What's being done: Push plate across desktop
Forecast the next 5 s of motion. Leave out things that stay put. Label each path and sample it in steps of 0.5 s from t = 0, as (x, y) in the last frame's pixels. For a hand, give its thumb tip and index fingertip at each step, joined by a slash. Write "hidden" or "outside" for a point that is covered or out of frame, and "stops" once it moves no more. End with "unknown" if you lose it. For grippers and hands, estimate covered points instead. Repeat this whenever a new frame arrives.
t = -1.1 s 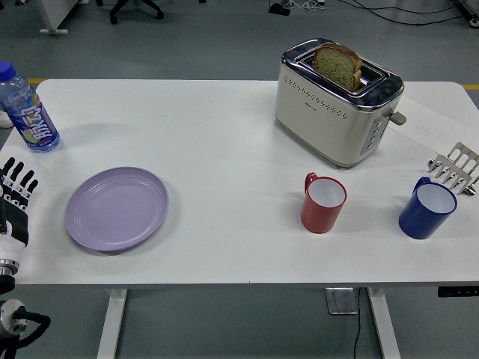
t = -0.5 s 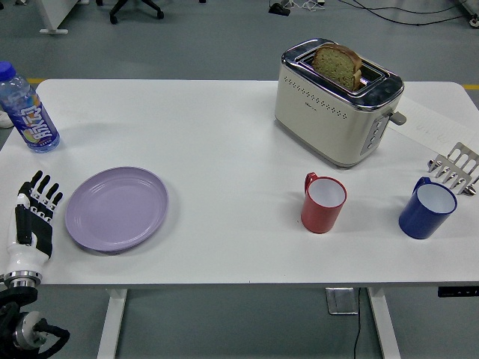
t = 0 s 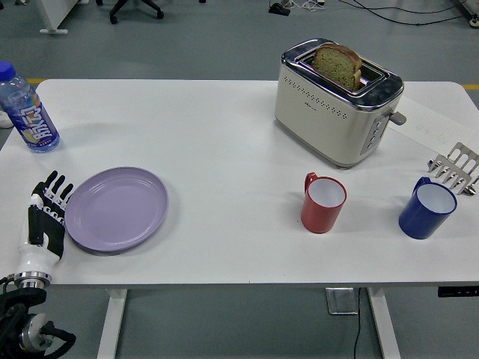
purple plate: (117, 209) (130, 211) (141, 213) (155, 214) (168, 217) (182, 221) (198, 224) (210, 228) (221, 234) stops
black and white robot hand: (41, 183)/(55, 172) (59, 185)/(74, 174) (70, 185)/(85, 174) (85, 185)/(99, 173) (97, 186)/(112, 174) (112, 187)/(126, 174) (128, 186)/(144, 174) (139, 186)/(156, 174) (149, 187)/(166, 175) (135, 179)/(150, 166) (62, 158)/(76, 144)

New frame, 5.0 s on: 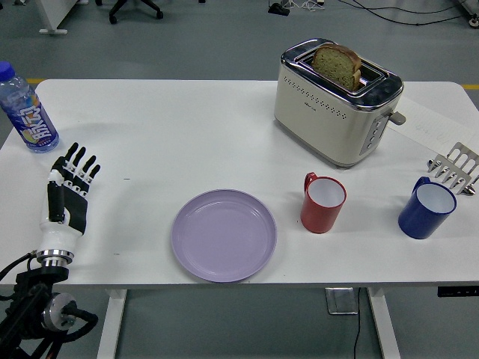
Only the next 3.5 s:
black and white robot hand: (62, 158)/(76, 144) (22, 158)/(40, 147) (23, 145)/(46, 136) (31, 147)/(54, 139) (24, 139)/(48, 131) (9, 136)/(34, 127) (4, 134)/(28, 125) (0, 134)/(21, 125)

